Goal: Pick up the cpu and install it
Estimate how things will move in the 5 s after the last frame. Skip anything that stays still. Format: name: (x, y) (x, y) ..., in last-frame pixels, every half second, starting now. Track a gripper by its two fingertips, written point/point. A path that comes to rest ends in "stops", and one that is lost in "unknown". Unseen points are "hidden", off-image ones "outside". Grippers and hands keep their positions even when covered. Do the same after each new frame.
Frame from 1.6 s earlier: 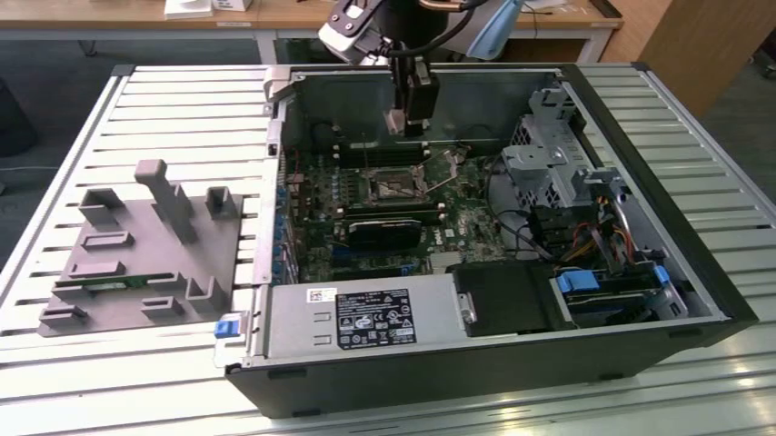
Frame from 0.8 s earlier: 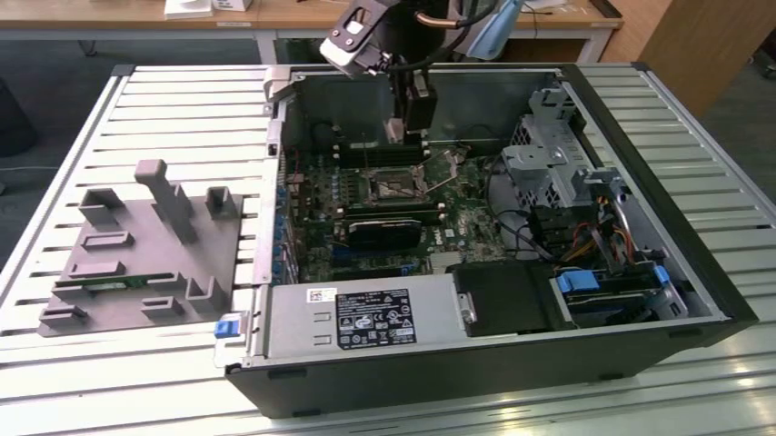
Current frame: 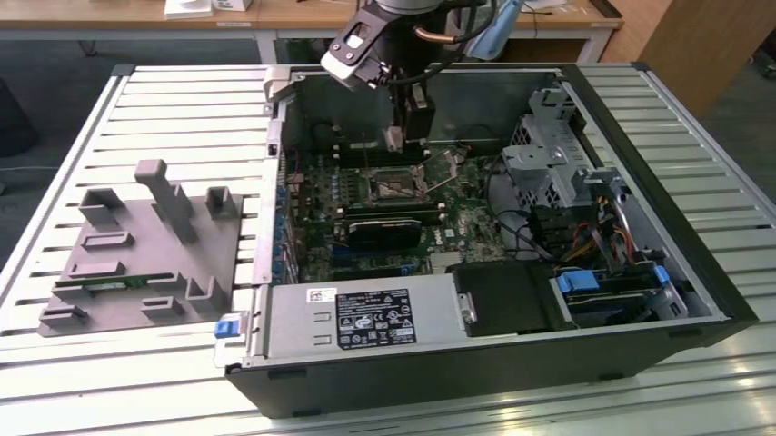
silver CPU chip: (401, 138) (401, 140) (401, 142) (401, 144) (401, 145) (400, 147) (400, 149) (399, 150) (399, 151) stops
gripper: (410, 171)/(402, 148) (410, 174)/(401, 151) (410, 175)/(401, 152) (409, 177)/(401, 153) (409, 178)/(401, 155) (409, 180)/(401, 157) (409, 182)/(401, 158) (408, 183)/(401, 160) (407, 182)/(400, 160) stops

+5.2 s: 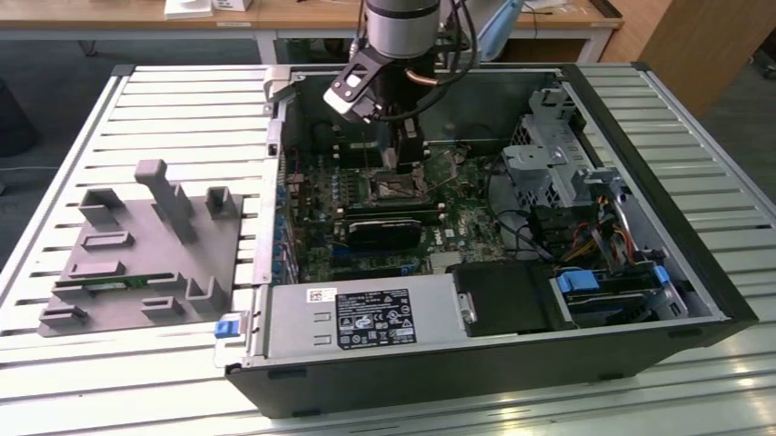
silver CPU chip: (396, 157) (396, 161) (394, 166) (393, 170) (393, 174) (393, 176) stops
gripper: (404, 189)/(398, 167) (403, 192)/(398, 169) (401, 196)/(396, 174) (400, 200)/(394, 178) (399, 203)/(394, 181) (399, 206)/(394, 184) stops

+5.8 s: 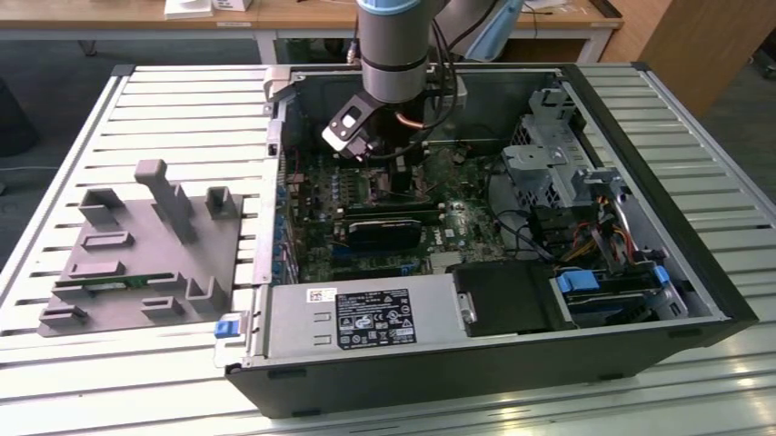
gripper: (398, 213)/(393, 192) (398, 213)/(393, 192) (398, 214)/(393, 191) (398, 214)/(393, 189) (398, 211)/(393, 186) (398, 206)/(394, 189) (397, 201)/(395, 192) (397, 196)/(397, 196) stops

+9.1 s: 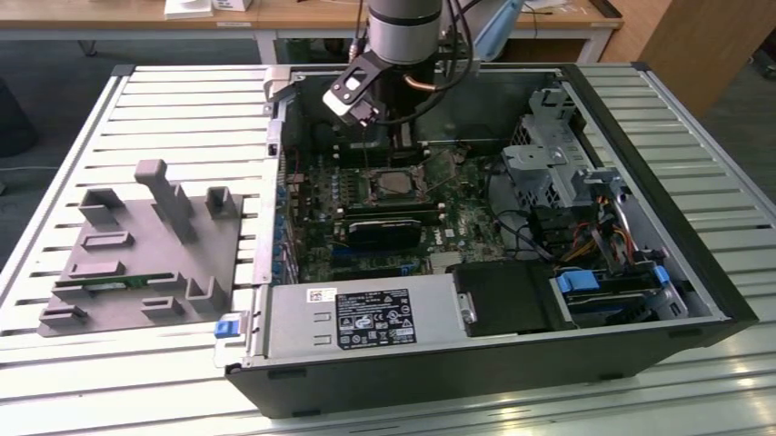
gripper: (398, 182)/(398, 182) (404, 182)/(404, 182) (405, 177)/(405, 177) (406, 170)/(405, 169) (406, 167)/(406, 167) (411, 167)/(411, 167) (416, 168)/(415, 167) (416, 171)/(416, 170) (417, 173)/(417, 173) (424, 173)/(423, 172) (429, 172)/(429, 172)

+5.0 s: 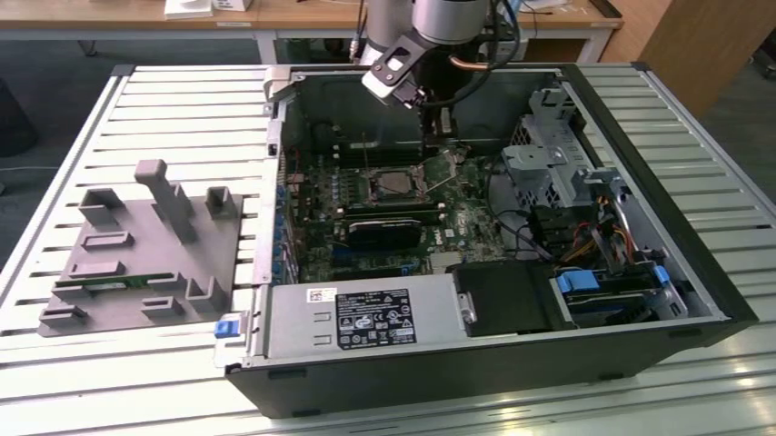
gripper: (429, 172)/(429, 172) (433, 172)/(433, 172) (436, 172)/(436, 172) (437, 172)/(437, 172) (440, 172)/(439, 172) (443, 171)/(443, 171) (445, 170)/(445, 170) (446, 172)/(446, 171) (449, 171)/(449, 170) stops

